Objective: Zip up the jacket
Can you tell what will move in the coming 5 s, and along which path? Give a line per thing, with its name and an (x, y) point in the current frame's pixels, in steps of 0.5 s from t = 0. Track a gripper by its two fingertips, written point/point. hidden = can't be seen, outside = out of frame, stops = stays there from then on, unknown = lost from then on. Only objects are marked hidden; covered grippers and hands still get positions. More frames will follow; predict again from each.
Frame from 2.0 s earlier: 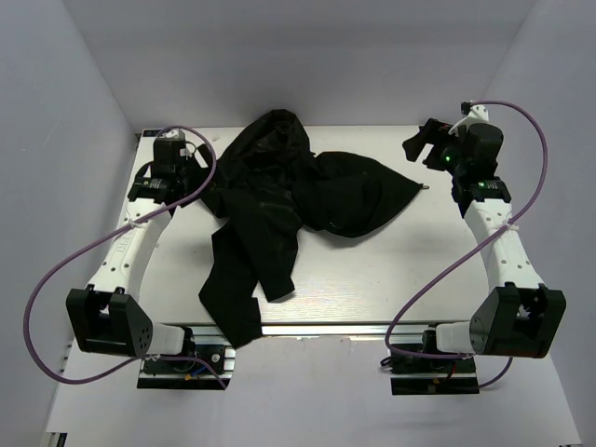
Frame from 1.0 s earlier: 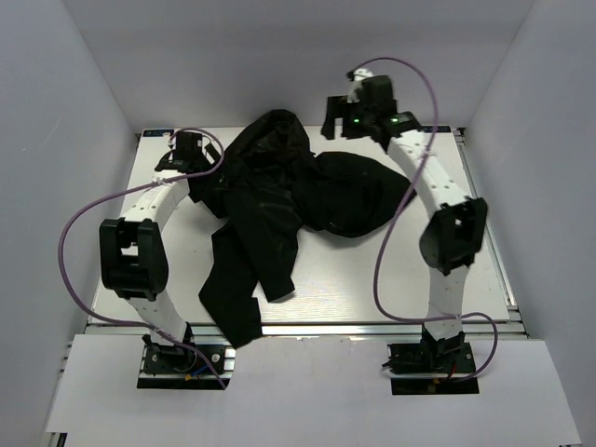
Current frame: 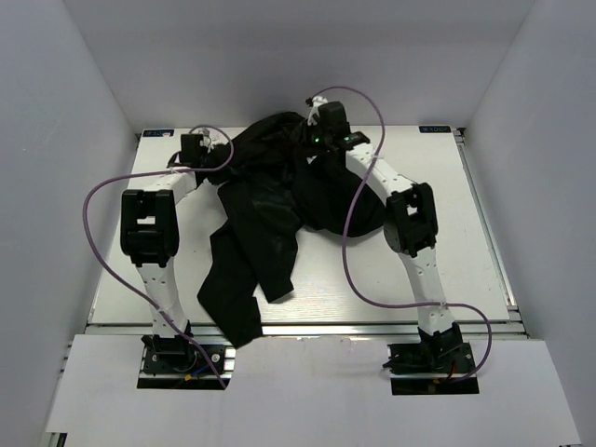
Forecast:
black hooded jacket: (287, 208) (303, 131) (318, 119) (319, 180) (317, 198) (316, 212) (317, 212) (318, 208) stops
robot's left gripper: (238, 173)/(238, 173) (260, 85)/(260, 85) (221, 55)/(221, 55) (247, 55)/(247, 55) (246, 136)/(271, 129) (266, 181)/(293, 179) (285, 207)/(307, 205) (282, 173)/(304, 170) (250, 193)/(277, 189) (233, 243)/(260, 234) (244, 237)/(271, 230)
robot's right gripper: (297, 148)/(297, 148) (380, 67)/(380, 67) (455, 26)/(455, 26) (382, 31)/(382, 31) (329, 120)/(354, 115) (346, 198)/(373, 198) (352, 227)/(376, 228) (353, 186)/(375, 187) (341, 216)/(369, 211) (353, 284)/(375, 278) (362, 283)/(362, 283)

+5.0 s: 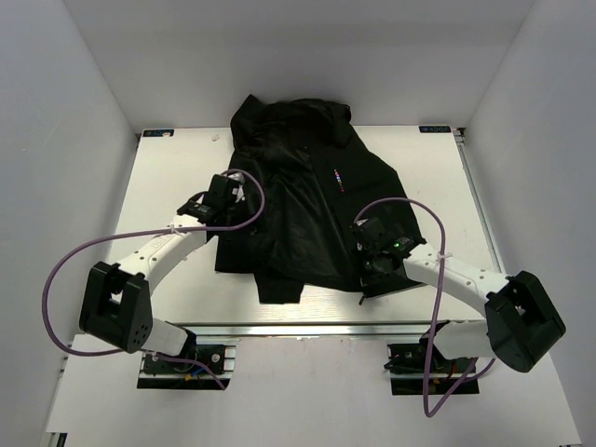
robot's left gripper: (244, 237)/(271, 230) (310, 236)/(329, 237) (347, 252)/(358, 253) (358, 249)/(365, 250) (367, 246)/(368, 247) (365, 249)/(365, 249) (367, 247)/(367, 247) (369, 246)/(369, 246) (369, 242)/(369, 242) (361, 239)/(361, 239) (355, 246)/(355, 246)
robot's right gripper: (362, 283)/(362, 283) (357, 250)/(357, 250) (361, 255)/(361, 255) (363, 256)/(363, 256) (364, 256)/(364, 256) (372, 260)/(372, 260) (365, 259)/(373, 263) (357, 261)/(366, 266) (364, 258)/(364, 258) (345, 252)/(356, 252) (345, 263)/(359, 265)

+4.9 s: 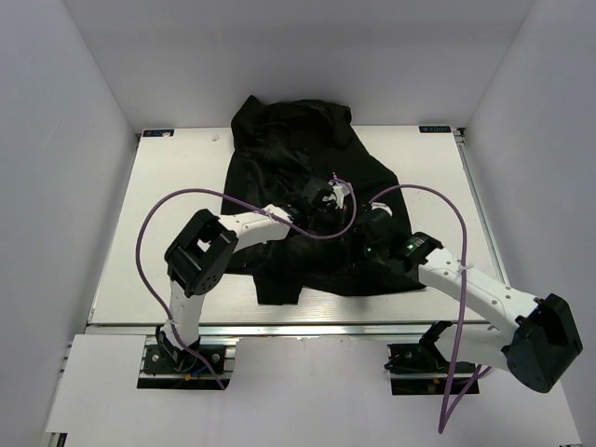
robot's left gripper: (356, 247)/(356, 247) (356, 244)/(356, 244) (357, 245)/(357, 245) (349, 246)/(363, 249) (361, 248)/(367, 252) (361, 252)/(366, 255) (361, 256)/(365, 259) (365, 256)/(367, 259) stops
robot's right gripper: (345, 262)/(359, 264) (345, 264)/(357, 266) (354, 263)/(354, 263) (361, 256)/(361, 256) (364, 254)/(364, 254) (362, 258)/(362, 258) (367, 252)/(367, 252) (367, 248)/(367, 248) (369, 247)/(369, 247) (368, 247)/(372, 248) (364, 248)/(371, 253)

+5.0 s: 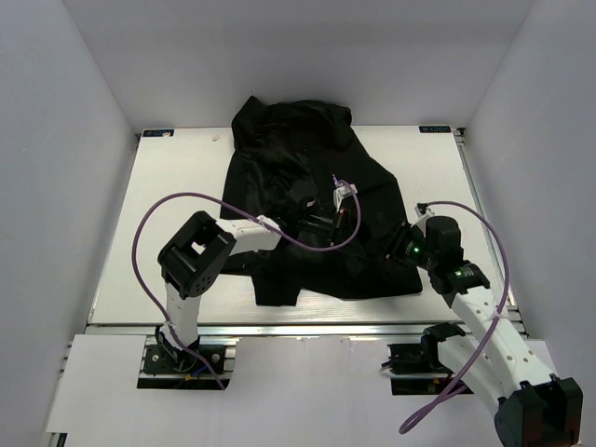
robot's left gripper: (366, 255)/(366, 255) (363, 250)/(368, 252) (356, 219)/(362, 225) (356, 237)/(358, 241) (362, 245)/(364, 248) (365, 243)/(365, 243) stops
robot's right gripper: (363, 248)/(368, 251) (360, 247)/(360, 247) (357, 261)/(357, 261) (359, 254)/(359, 254) (357, 253)/(357, 253) (359, 250)/(359, 250) (358, 251)/(363, 252) (358, 254)/(363, 255) stops

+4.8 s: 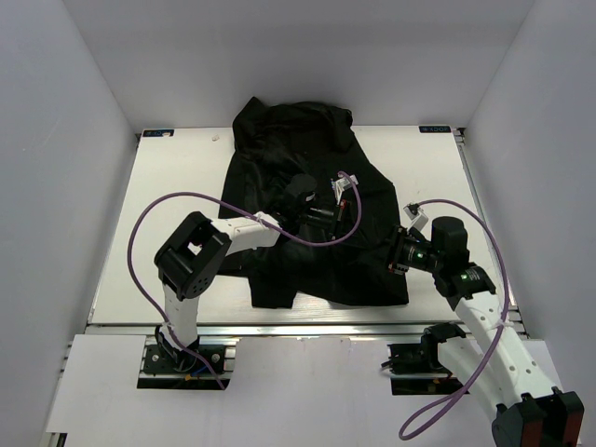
robot's left gripper: (369, 245)/(369, 245) (369, 244)/(369, 244) (316, 224)/(334, 225) (226, 268)/(252, 260) (222, 266)/(248, 259) (221, 261)/(243, 255) (222, 268)/(240, 264) (224, 266)/(237, 263) (225, 265)/(233, 263) (233, 259)/(233, 259) (274, 201)/(274, 201)
robot's right gripper: (358, 258)/(362, 259) (361, 258)/(361, 258) (361, 257)/(361, 257) (365, 247)/(365, 247) (366, 251)/(366, 251) (366, 252)/(366, 252) (368, 253)/(368, 253) (369, 253)/(369, 253) (371, 252)/(371, 252) (369, 252)/(369, 252) (347, 219)/(347, 219)

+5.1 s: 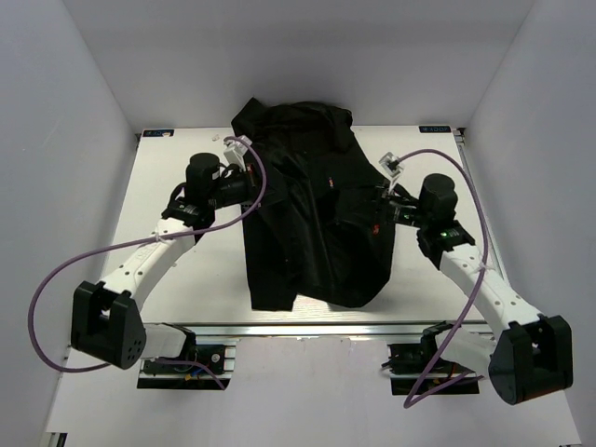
robot's left gripper: (285, 196)/(285, 196) (299, 198)/(299, 198) (299, 200)/(299, 200) (299, 189)/(299, 189) (298, 188)/(298, 188) (301, 174)/(301, 174) stops
robot's right gripper: (338, 216)/(338, 216) (314, 212)/(314, 212) (305, 207)/(305, 207) (301, 186)/(301, 186) (325, 166)/(325, 166) (323, 187)/(323, 187) (312, 187)/(312, 187) (310, 179)/(310, 179) stops

